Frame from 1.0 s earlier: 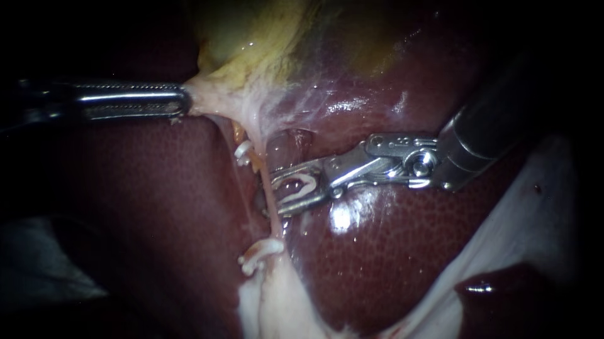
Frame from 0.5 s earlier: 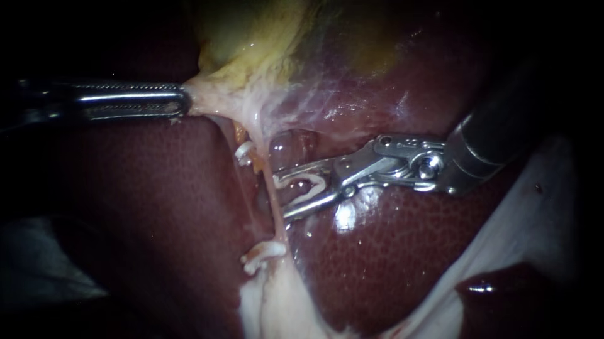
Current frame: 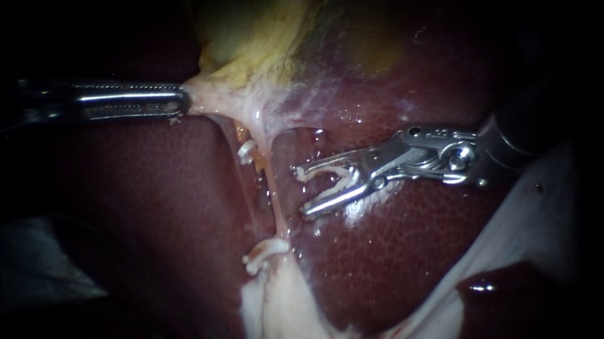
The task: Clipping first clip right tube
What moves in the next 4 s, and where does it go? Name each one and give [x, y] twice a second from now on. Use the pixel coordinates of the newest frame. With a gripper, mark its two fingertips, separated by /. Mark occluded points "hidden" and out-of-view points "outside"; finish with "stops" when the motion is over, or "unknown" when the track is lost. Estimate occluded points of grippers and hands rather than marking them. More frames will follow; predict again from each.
white surgical clip: [325, 186] [323, 196] [311, 202] [297, 205] [281, 219] [262, 232] [263, 234] [266, 241] [264, 248]
right gripper: [294, 171]/[304, 214] [291, 183]/[298, 228] [280, 187]/[285, 232] [267, 189]/[269, 234] [251, 205]/[248, 250] [233, 219]/[230, 262] [233, 222]/[231, 266] [235, 227]/[234, 273] [231, 240]/[230, 272]

